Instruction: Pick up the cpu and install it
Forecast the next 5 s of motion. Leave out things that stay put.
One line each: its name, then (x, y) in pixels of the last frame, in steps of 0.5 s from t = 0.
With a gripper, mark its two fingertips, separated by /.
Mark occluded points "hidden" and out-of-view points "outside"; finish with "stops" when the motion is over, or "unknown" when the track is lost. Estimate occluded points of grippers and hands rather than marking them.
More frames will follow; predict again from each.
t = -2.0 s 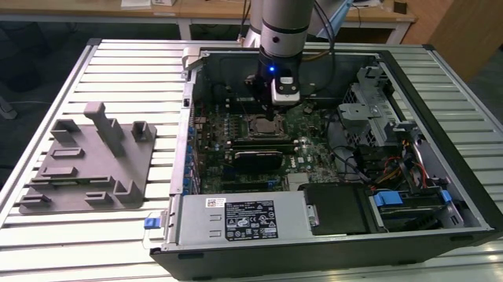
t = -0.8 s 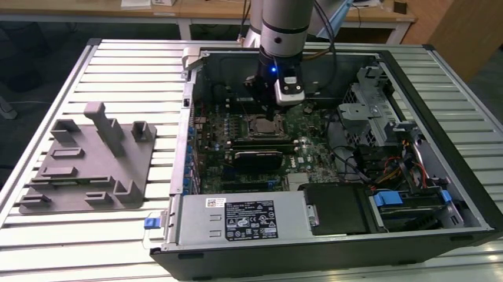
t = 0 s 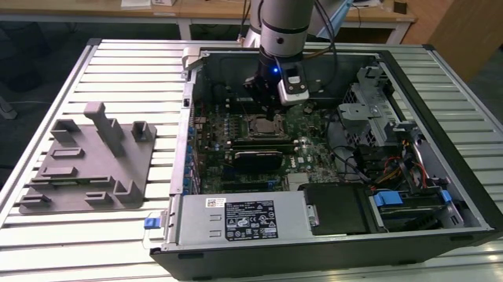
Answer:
gripper: (270, 119)/(270, 119) (270, 119)/(270, 119) (270, 119)/(270, 119) (270, 120)/(270, 120) (268, 120)/(268, 120) (264, 121)/(264, 121) (261, 122)/(260, 122) (257, 124)/(257, 124) stops

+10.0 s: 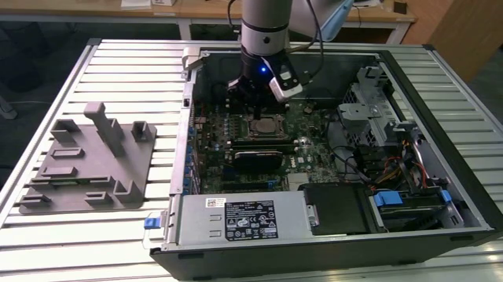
gripper: (257, 118)/(257, 118) (263, 118)/(263, 118) (268, 118)/(268, 118) (269, 117)/(269, 117) (269, 114)/(269, 114) stops

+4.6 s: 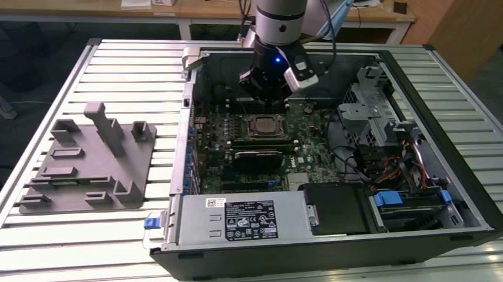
gripper: (267, 112)/(267, 112) (266, 112)/(266, 112) (265, 112)/(265, 112) (264, 112)/(264, 112) (262, 112)/(262, 112) (261, 112)/(261, 112) (261, 112)/(260, 112) (258, 111)/(258, 111) (256, 111)/(256, 111) (253, 111)/(252, 111) (248, 111)/(247, 111)

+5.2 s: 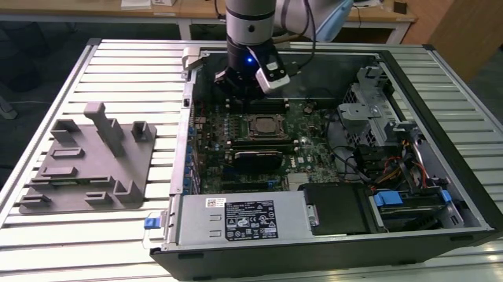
gripper: (245, 111)/(245, 111) (240, 111)/(239, 111) (235, 110)/(235, 110) (233, 107)/(233, 107) (233, 102)/(232, 102) (232, 100)/(232, 100) (232, 99)/(232, 99) (233, 99)/(232, 99) (237, 99)/(237, 99) (243, 99)/(243, 99) (248, 98)/(248, 98)

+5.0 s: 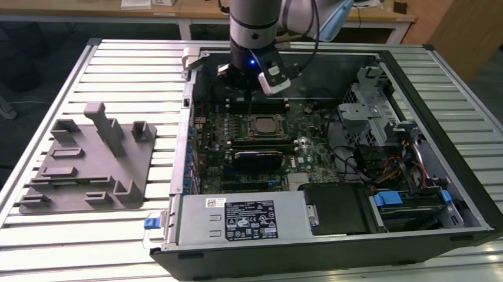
metal CPU socket lever: (251, 104) (258, 107) (262, 109) stops
gripper: (248, 98)/(248, 98) (252, 99)/(252, 99) (252, 99)/(252, 99) (255, 100)/(254, 100) (256, 101)/(256, 101) (258, 103)/(257, 103) (260, 104)/(259, 104) (261, 106)/(260, 106) (262, 107)/(262, 107) stops

